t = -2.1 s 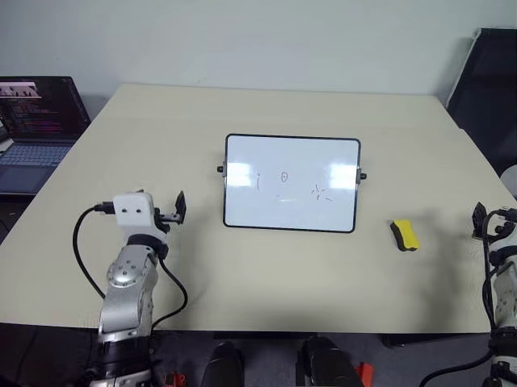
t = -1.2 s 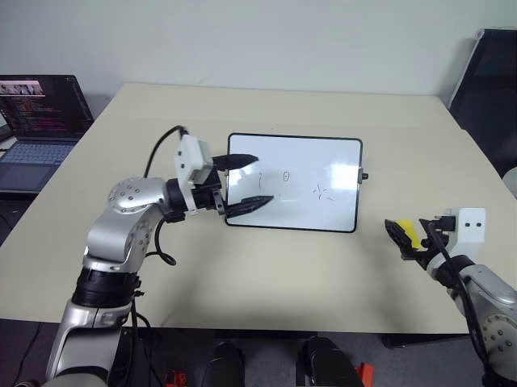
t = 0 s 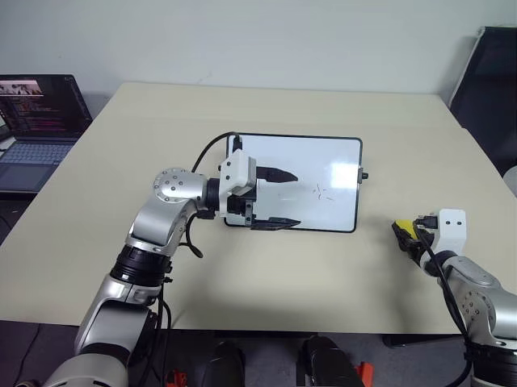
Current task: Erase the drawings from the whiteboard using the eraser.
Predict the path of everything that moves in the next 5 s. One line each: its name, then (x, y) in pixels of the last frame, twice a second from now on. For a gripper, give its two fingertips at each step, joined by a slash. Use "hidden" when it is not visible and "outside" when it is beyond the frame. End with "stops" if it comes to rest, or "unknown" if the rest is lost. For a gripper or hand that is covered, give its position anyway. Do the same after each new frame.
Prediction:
yellow and black eraser: (406, 235) (407, 223) (343, 177) (330, 184) (320, 203) (322, 204) (332, 196) (336, 204) (333, 205) (326, 204) (319, 210)
left gripper: (298, 179)/(301, 222) (279, 181)/(288, 219) (269, 187)/(281, 222) (265, 197)/(276, 231) (260, 207)/(270, 242) (255, 220)/(262, 255) (260, 219)/(266, 255) (264, 215)/(271, 252) stops
right gripper: (392, 225)/(414, 223) (392, 211)/(414, 214) (326, 174)/(347, 170) (318, 185)/(337, 177) (312, 207)/(326, 195) (315, 209)/(328, 197) (326, 202)/(338, 190) (330, 211)/(341, 197) (328, 212)/(338, 197) (320, 211)/(330, 196) (314, 217)/(323, 202)

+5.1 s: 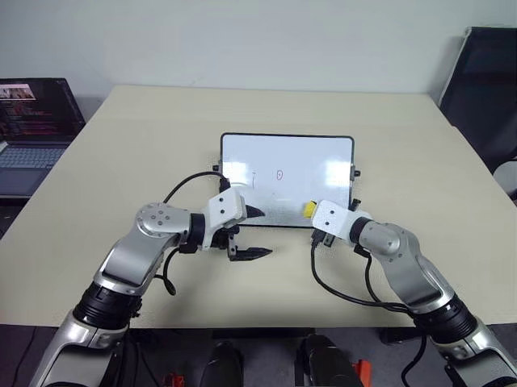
yellow and black eraser: (317, 211) (322, 204) (322, 206) (304, 198) (293, 193) (285, 188) (289, 189) (299, 192) (300, 204) (292, 204) (273, 183)
left gripper: (266, 214)/(273, 251) (246, 208)/(261, 239) (224, 199)/(245, 224) (215, 198)/(237, 224) (222, 199)/(240, 228) (230, 201)/(247, 231) (230, 201)/(247, 231) (214, 204)/(233, 231) (200, 200)/(222, 224) (196, 197)/(219, 220) (203, 197)/(224, 223)
right gripper: (313, 219)/(322, 203) (309, 206)/(325, 196) (302, 202)/(322, 196) (283, 196)/(303, 187) (280, 196)/(294, 184) (280, 195)/(289, 180) (284, 195)/(294, 182) (283, 193)/(300, 183) (281, 204)/(299, 195) (274, 206)/(291, 195) (261, 187)/(274, 173)

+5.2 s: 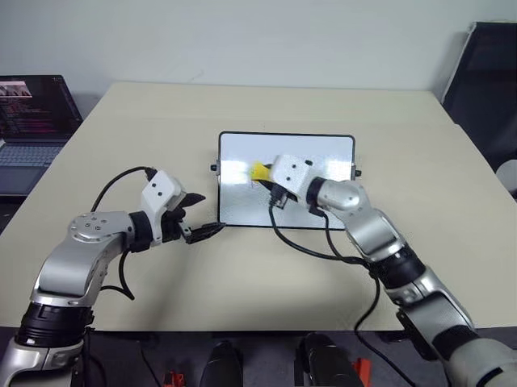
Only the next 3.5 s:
yellow and black eraser: (265, 174) (261, 195) (261, 191) (273, 183) (351, 190) (378, 221) (396, 230) (400, 226)
left gripper: (206, 198)/(226, 224) (209, 196)/(230, 222) (211, 197)/(232, 222) (208, 208)/(228, 233) (241, 201)/(255, 233) (285, 202)/(290, 238) (329, 205)/(325, 244) (334, 206)/(329, 246)
right gripper: (255, 180)/(267, 164) (257, 203)/(263, 186) (257, 199)/(263, 182) (265, 189)/(276, 174) (335, 188)/(355, 182) (361, 215)/(384, 214) (380, 222)/(402, 220) (388, 216)/(409, 214)

